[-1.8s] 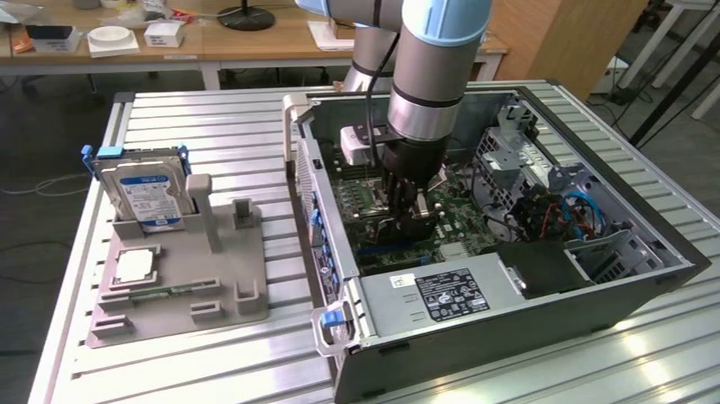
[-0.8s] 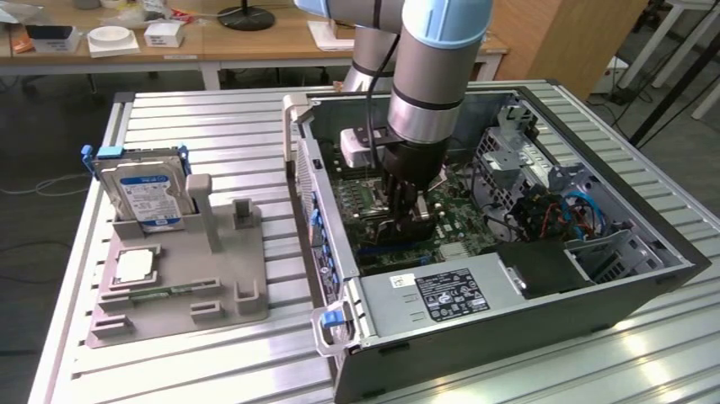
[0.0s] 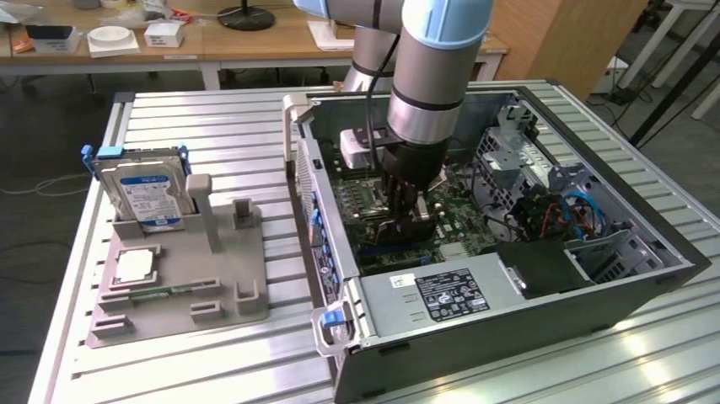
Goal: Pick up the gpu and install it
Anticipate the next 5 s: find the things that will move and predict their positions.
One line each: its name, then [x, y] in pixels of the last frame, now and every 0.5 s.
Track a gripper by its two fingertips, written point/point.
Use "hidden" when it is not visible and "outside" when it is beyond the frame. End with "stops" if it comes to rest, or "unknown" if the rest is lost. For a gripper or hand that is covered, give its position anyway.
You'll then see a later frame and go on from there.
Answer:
gripper: [391, 227]/[395, 236] [391, 228]/[394, 236] [391, 226]/[394, 235] [391, 225]/[395, 233] [391, 226]/[395, 234] [391, 226]/[395, 235] [391, 226]/[395, 235] [389, 222]/[396, 238] [390, 220]/[397, 235] [393, 210]/[400, 226] [394, 205]/[402, 220]

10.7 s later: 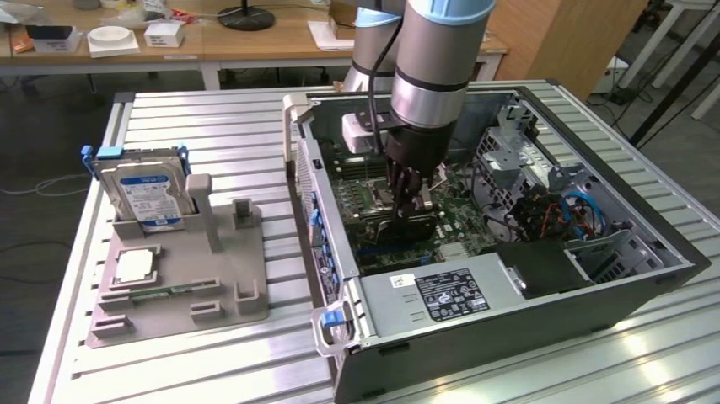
gripper: [396, 221]/[396, 221] [397, 215]/[397, 216] [395, 212]/[395, 213] [388, 212]/[389, 212] [379, 212]/[379, 213] [374, 211]/[374, 211] [371, 209]/[371, 209] [370, 207]/[370, 207] [368, 203]/[368, 204] [364, 199]/[364, 199] [356, 197]/[356, 197]

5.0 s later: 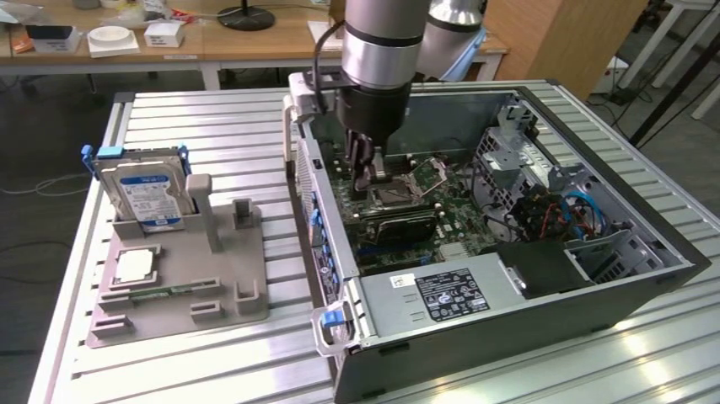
gripper: [356, 197]/[356, 197] [344, 196]/[344, 197] [340, 197]/[340, 197] [340, 199]/[340, 199] [339, 199]/[339, 199] stops

